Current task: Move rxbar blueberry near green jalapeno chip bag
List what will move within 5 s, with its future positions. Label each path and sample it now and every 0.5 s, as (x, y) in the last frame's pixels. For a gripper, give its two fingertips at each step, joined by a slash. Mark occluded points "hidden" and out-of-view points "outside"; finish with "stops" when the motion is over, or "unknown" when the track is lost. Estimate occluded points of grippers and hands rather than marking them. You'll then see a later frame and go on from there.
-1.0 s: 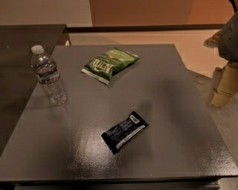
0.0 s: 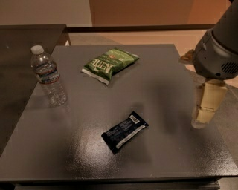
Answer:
dark blue rxbar blueberry bar: (125, 132) (125, 132) (125, 132) (125, 132) (125, 132) (124, 132) (124, 133) (125, 135) (128, 127) (126, 107) (122, 91)
robot gripper with tan fingers: (180, 61)/(198, 127) (158, 76)/(181, 139) (141, 87)/(165, 146) (133, 94)/(158, 152) (126, 99)/(152, 158) (123, 111)/(141, 151) (122, 119)/(130, 138) (123, 122)/(131, 141) (126, 115)/(132, 132) (126, 95)/(129, 112) (122, 80)/(123, 96)

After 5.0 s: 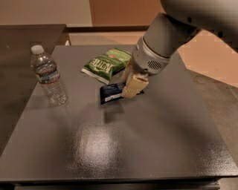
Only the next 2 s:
dark blue rxbar blueberry bar: (122, 91) (119, 81) (121, 76) (123, 76) (122, 79)
robot gripper with tan fingers: (122, 80)/(123, 96) (120, 73)/(121, 86) (122, 69)/(122, 81) (124, 67)/(123, 80) (123, 67)/(123, 80)

